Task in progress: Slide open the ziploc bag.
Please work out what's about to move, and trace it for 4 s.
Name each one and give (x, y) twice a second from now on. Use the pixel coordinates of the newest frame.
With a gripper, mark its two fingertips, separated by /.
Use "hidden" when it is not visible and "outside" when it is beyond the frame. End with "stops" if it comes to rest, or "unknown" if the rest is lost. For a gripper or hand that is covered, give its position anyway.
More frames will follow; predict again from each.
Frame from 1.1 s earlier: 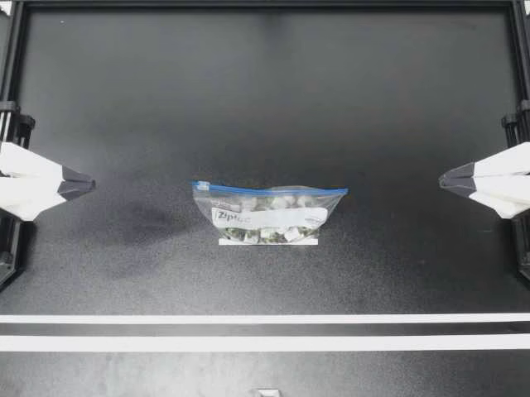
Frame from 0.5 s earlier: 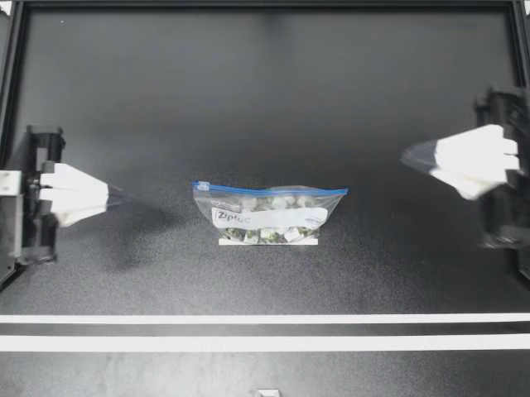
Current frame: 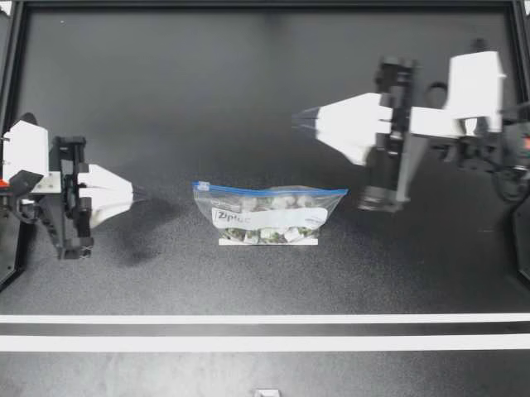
left gripper: (149, 194)/(149, 198) (190, 176)/(194, 203) (204, 183)/(210, 206) (207, 198)/(207, 201) stops
right gripper: (292, 118)/(292, 125) (239, 120)/(236, 136) (226, 126)/(224, 145) (205, 167)/(202, 184) (201, 175)/(200, 201) (200, 178)/(200, 206) (201, 186)/(201, 200) (231, 191)/(231, 196) (288, 191)/(288, 196)

